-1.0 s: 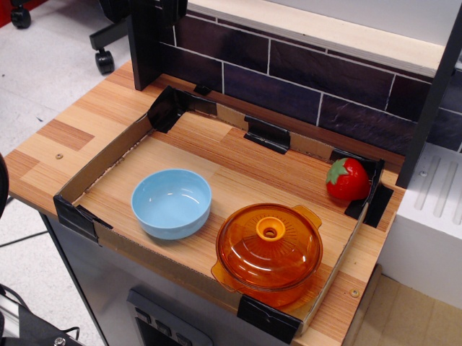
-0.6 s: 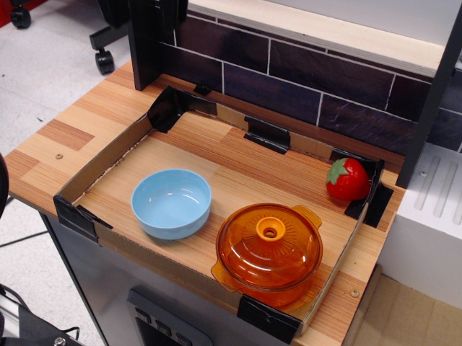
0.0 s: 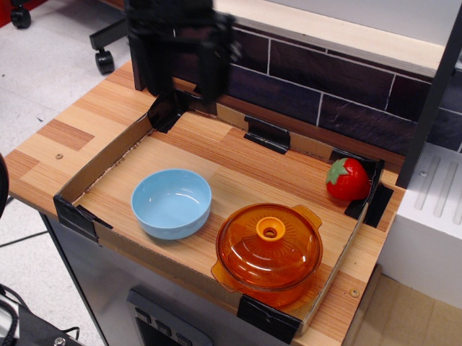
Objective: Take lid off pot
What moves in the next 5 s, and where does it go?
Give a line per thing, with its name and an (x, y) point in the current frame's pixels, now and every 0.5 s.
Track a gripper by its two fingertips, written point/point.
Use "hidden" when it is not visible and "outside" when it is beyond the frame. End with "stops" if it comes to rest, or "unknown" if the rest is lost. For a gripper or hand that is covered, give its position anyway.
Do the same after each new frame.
transparent orange pot lid: (269, 245) (269, 245) (269, 245) (269, 245) (269, 245) (268, 243) (261, 228) (252, 160) (230, 128) (225, 141) (222, 154)
black robot gripper: (157, 92)/(209, 102) (204, 132)/(258, 151) (232, 168)/(287, 191) (238, 198)/(292, 228) (235, 228)/(287, 262) (244, 234)/(272, 252) (235, 216)/(263, 230) (227, 151)/(256, 160) (208, 121)/(235, 126) (205, 134)/(230, 140) (204, 147)/(228, 154)

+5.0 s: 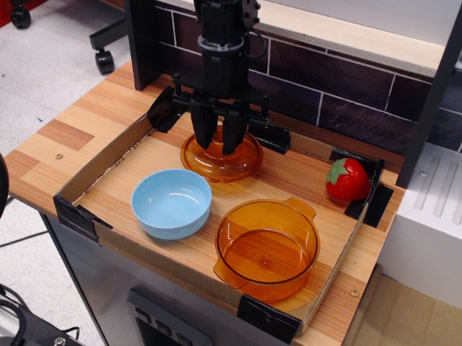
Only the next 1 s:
black robot gripper: (204, 147)/(228, 154) (196, 140)/(239, 154) (194, 139)/(241, 154)

